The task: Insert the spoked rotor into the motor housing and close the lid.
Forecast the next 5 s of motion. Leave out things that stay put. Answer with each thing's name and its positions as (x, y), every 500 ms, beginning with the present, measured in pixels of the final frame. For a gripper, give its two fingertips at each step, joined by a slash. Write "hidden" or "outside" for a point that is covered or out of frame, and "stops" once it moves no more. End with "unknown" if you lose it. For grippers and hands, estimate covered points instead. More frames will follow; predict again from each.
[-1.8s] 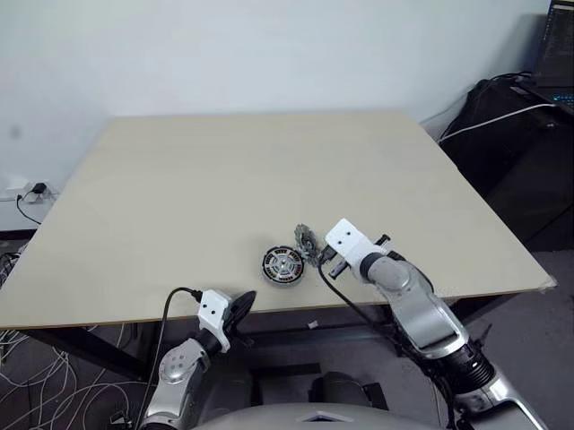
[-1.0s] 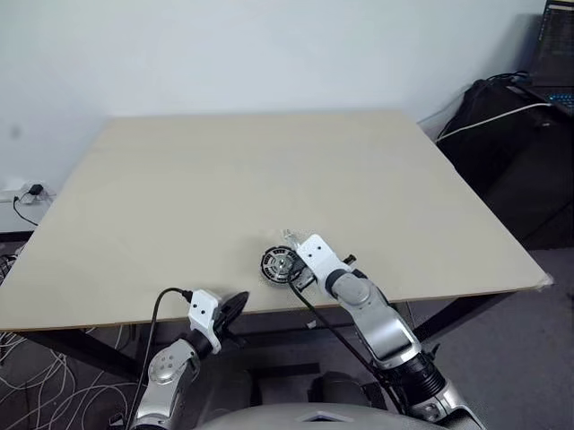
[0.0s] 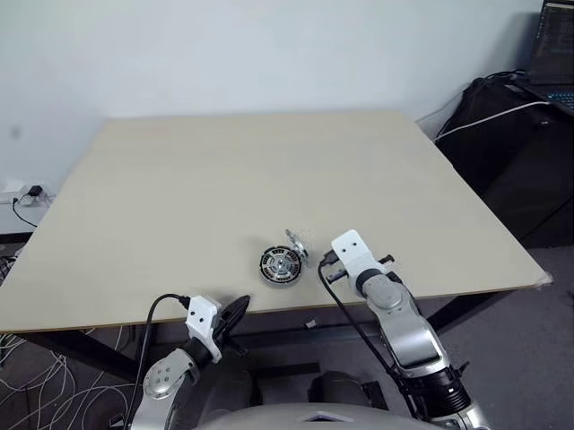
round gray motor lid: (298, 245) (290, 245) (283, 250) (280, 260) (281, 263) stops
left gripper: (248, 296)/(250, 297) (247, 294)/(250, 296) (247, 294)/(250, 296) (246, 295)/(249, 297) (247, 296)/(250, 297) (241, 293)/(244, 295) stops
right gripper: (340, 252)/(343, 250) (310, 252)/(313, 250) (288, 248)/(290, 246) (282, 233)/(285, 231) (279, 248)/(291, 230) (269, 271)/(281, 244) (269, 276)/(280, 248) (273, 276)/(282, 249) (272, 274)/(282, 250) (269, 272)/(281, 248) (267, 271)/(281, 248)

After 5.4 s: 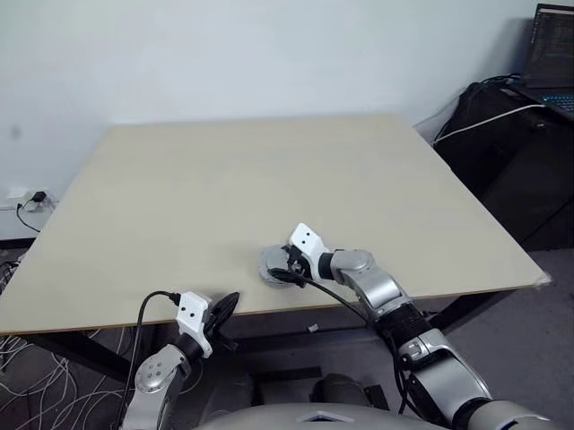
left gripper: (237, 292)/(239, 294) (237, 292)/(239, 294) (235, 292)/(238, 294) (230, 230)/(232, 232) (251, 244)/(253, 246) (262, 254)/(263, 256) (267, 252)/(268, 255) (270, 252)/(271, 254) (271, 252)/(272, 254) stops
right gripper: (267, 271)/(281, 247) (270, 271)/(282, 247) (272, 271)/(283, 247) (269, 272)/(282, 248) (268, 272)/(280, 249) (266, 272)/(279, 249) (266, 272)/(279, 249) (265, 275)/(281, 247) (272, 252)/(288, 227) (284, 253)/(295, 241) (296, 254)/(303, 256)

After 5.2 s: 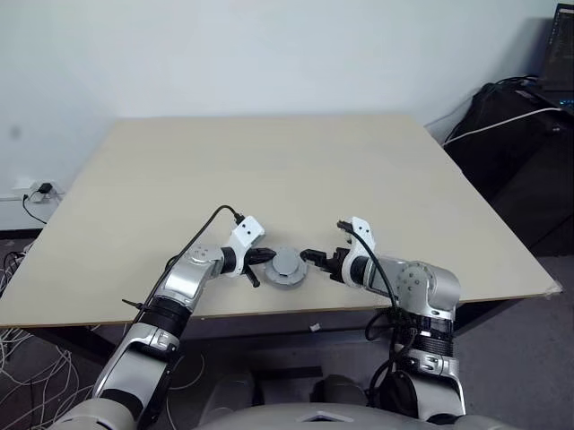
round gray motor housing: (285, 268) (285, 268) (285, 268) (279, 268) (277, 268) (278, 267) (277, 266) (276, 265) (274, 264) (276, 263) (274, 254)
round gray motor lid: (285, 265) (285, 265) (285, 265) (279, 265) (277, 264) (278, 264) (277, 262) (276, 260) (275, 259) (276, 259) (274, 249)
left gripper: (275, 252)/(276, 254) (275, 252)/(275, 254) (274, 252)/(274, 254) (270, 252)/(270, 254) (267, 252)/(268, 254) (268, 251)/(269, 254) (266, 250)/(267, 252) (264, 248)/(265, 251) (268, 234)/(269, 237) (254, 219)/(255, 222) (236, 242)/(237, 247)
right gripper: (300, 254)/(306, 262) (290, 261)/(302, 271) (280, 267)/(299, 279) (277, 266)/(293, 283) (275, 262)/(291, 282) (277, 261)/(294, 280) (280, 263)/(293, 278) (283, 265)/(293, 276) (285, 263)/(294, 274) (286, 262)/(294, 273) (286, 253)/(293, 265)

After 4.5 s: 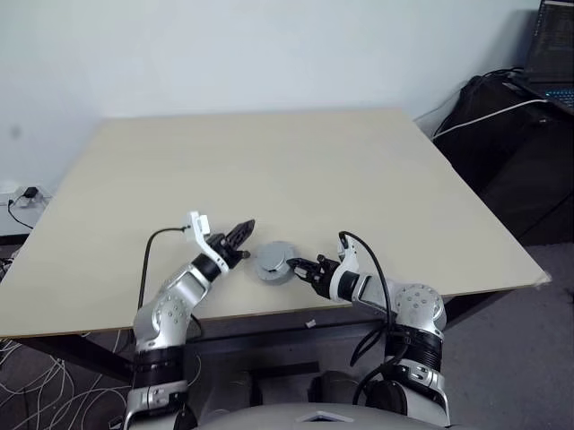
round gray motor housing: (276, 263) (274, 254) (266, 244) (254, 235) (248, 237) (247, 248) (247, 249) (248, 252) (248, 256) (248, 260) (256, 261)
round gray motor lid: (276, 259) (274, 249) (266, 240) (253, 231) (247, 234) (246, 244) (246, 245) (247, 248) (247, 252) (248, 255) (256, 257)
left gripper: (254, 219)/(255, 222) (236, 242)/(237, 247) (223, 245)/(224, 258) (232, 252)/(236, 272) (236, 249)/(241, 267) (235, 245)/(241, 268) (235, 247)/(240, 268) (236, 250)/(241, 270) (236, 254)/(241, 272) (237, 257)/(241, 275) (243, 257)/(248, 276)
right gripper: (286, 262)/(294, 273) (286, 253)/(293, 265) (279, 244)/(286, 256) (268, 235)/(276, 248) (261, 236)/(271, 249) (260, 245)/(269, 257) (260, 246)/(269, 258) (262, 249)/(271, 261) (263, 254)/(272, 266) (264, 258)/(273, 270) (249, 263)/(264, 278)

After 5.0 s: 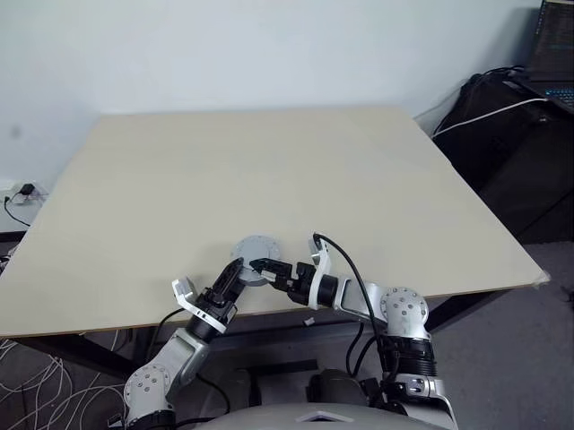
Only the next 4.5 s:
round gray motor housing: (256, 261) (248, 258) (213, 248) (186, 244) (160, 241) (145, 239) (145, 243) stops
round gray motor lid: (256, 257) (248, 254) (212, 245) (185, 240) (159, 236) (144, 235) stops
left gripper: (243, 257)/(248, 276) (236, 255)/(240, 274) (199, 247)/(204, 264) (175, 242)/(179, 259) (150, 238)/(155, 254) (134, 236)/(138, 253) (126, 245)/(131, 262) (172, 254)/(174, 267) (198, 258)/(228, 253) (207, 252)/(242, 262)
right gripper: (249, 263)/(264, 278) (258, 262)/(271, 279) (265, 259)/(276, 273) (264, 262)/(276, 277) (263, 265)/(276, 281) (263, 268)/(275, 283) (261, 270)/(274, 285) (270, 259)/(287, 278) (311, 256)/(344, 250) (309, 274)/(342, 260)

